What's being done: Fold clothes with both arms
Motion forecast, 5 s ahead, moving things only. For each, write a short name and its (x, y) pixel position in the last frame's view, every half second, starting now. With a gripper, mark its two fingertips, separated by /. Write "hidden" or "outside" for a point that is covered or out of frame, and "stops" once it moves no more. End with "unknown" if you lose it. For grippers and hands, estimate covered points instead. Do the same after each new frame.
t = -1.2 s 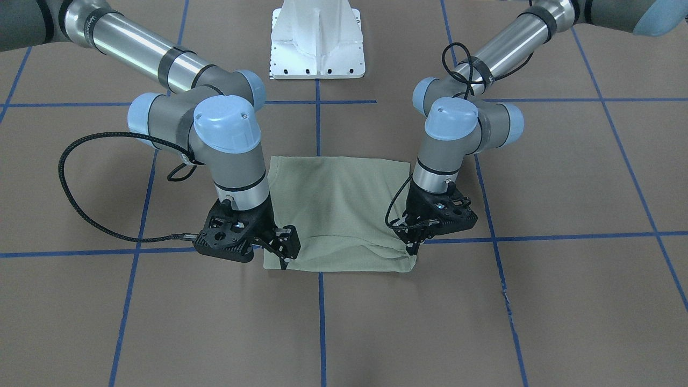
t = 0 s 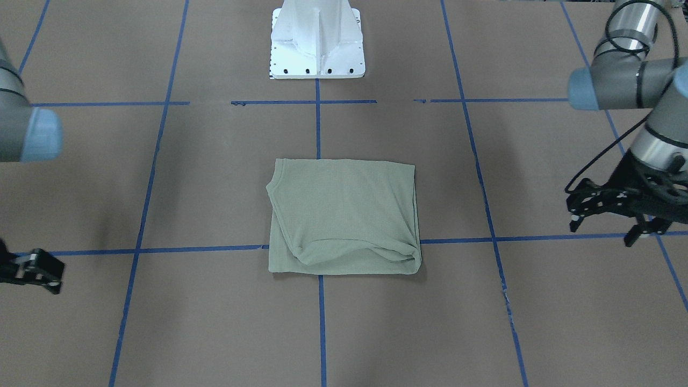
robot's left gripper: (622, 244)/(571, 230) outside outside outside outside outside outside stops
robot's right gripper: (80, 290)/(23, 298) outside outside outside outside outside outside outside outside stops

